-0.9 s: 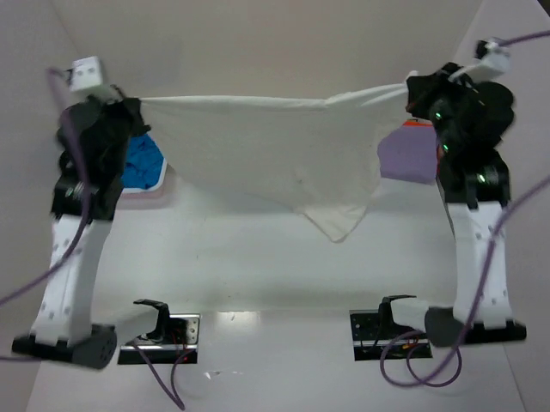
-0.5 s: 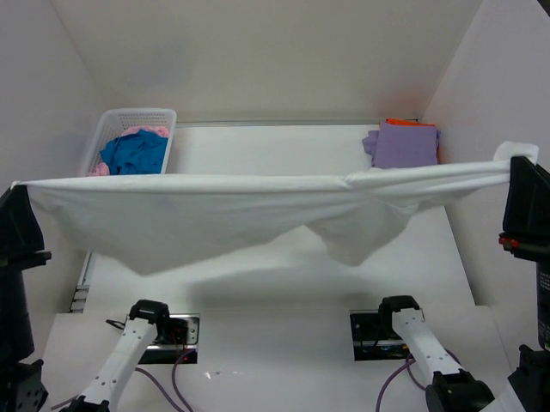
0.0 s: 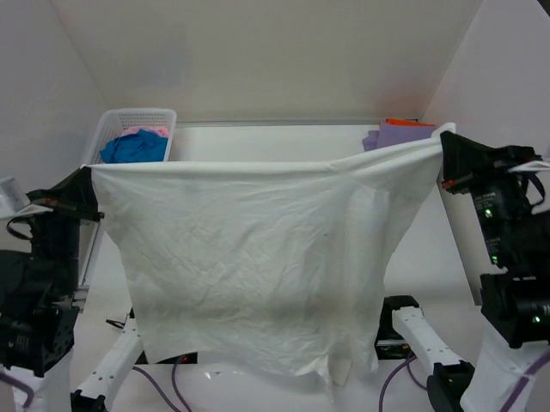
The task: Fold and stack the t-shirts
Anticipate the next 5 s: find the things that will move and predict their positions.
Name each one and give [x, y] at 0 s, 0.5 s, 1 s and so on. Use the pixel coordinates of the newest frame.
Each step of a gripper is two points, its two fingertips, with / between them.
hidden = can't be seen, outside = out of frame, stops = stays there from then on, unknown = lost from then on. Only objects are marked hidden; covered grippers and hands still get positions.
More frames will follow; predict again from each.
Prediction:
white t-shirt: [262, 256] [274, 237] [277, 226] [281, 214] [280, 209] [279, 209] [277, 210] [281, 218] stops
robot's left gripper: [86, 163]/[86, 163] [138, 163]/[138, 163] [156, 152]/[156, 152] [164, 136]/[164, 136] [175, 130]/[175, 130] [180, 128]/[180, 128] [192, 142]/[192, 142] [188, 167]/[212, 167] [202, 185]/[224, 188] [203, 205]/[223, 208] [205, 208]/[221, 209]
robot's right gripper: [446, 127]/[446, 127] [395, 146]/[395, 146] [385, 131]/[385, 131] [379, 106]/[379, 106] [366, 106]/[366, 106] [359, 111]/[359, 111] [357, 124]/[357, 124] stops

